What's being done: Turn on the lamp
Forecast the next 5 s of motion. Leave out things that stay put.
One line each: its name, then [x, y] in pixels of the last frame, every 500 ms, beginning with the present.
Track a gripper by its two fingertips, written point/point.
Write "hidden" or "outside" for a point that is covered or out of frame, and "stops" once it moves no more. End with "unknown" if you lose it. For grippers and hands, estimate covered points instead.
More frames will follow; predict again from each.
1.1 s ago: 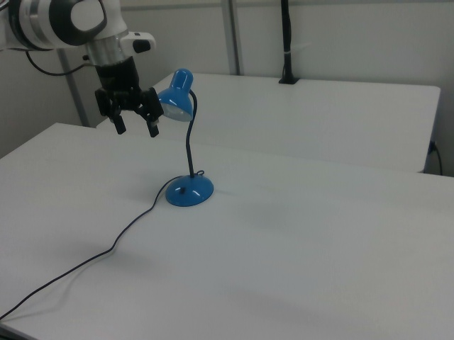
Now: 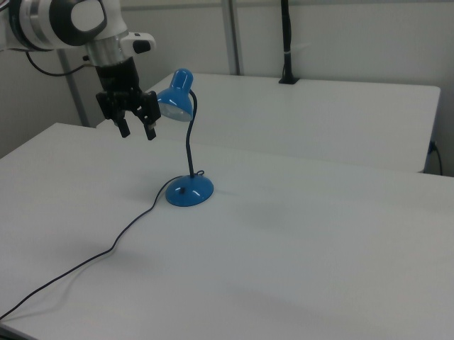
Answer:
gripper: [152, 138]/[128, 136] [142, 141]/[140, 141] [143, 141]/[143, 141] [163, 161]/[162, 161] [176, 174]/[175, 174] [183, 181]/[183, 181] [181, 184]/[181, 184] [182, 186]/[182, 186] [182, 186]/[182, 186] [178, 186]/[178, 186] [159, 179]/[159, 179]

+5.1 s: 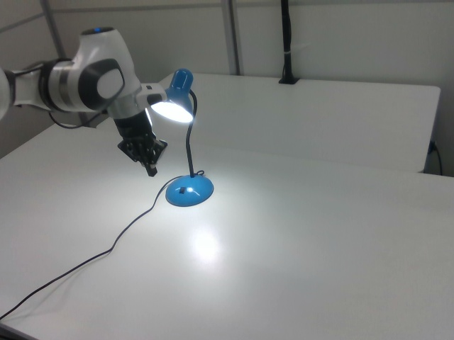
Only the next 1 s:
gripper: [154, 175]/[154, 175] [145, 155]/[137, 154] [153, 149]/[124, 147]

